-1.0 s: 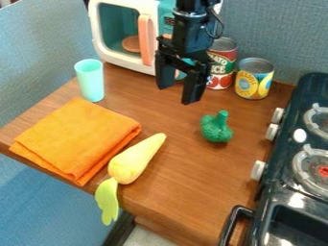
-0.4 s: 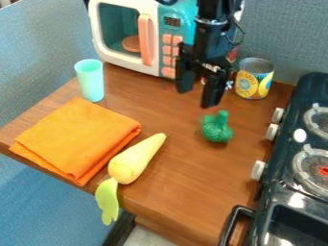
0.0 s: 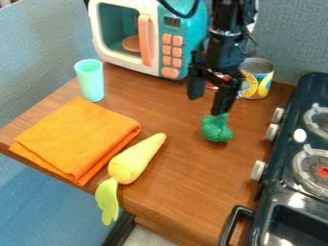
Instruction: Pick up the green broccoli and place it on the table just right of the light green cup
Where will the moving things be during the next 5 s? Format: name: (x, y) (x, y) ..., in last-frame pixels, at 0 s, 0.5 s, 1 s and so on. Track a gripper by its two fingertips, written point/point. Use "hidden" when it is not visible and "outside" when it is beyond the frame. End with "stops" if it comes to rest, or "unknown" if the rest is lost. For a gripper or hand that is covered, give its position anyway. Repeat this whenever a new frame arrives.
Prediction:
green toy broccoli: (217, 128) (217, 128) (217, 128) (218, 128) (212, 109) (166, 84) (131, 79) (123, 82) (121, 89) (123, 91) (125, 93)
black robot gripper: (195, 98)/(219, 114) (205, 107)/(228, 124) (210, 114)/(232, 130) (213, 118)/(225, 126) (204, 98)/(216, 104) (157, 74)/(169, 78) (123, 70)/(134, 74) (113, 76)/(125, 79) (112, 84)/(125, 86) (115, 81)/(134, 85) (118, 79)/(142, 84)

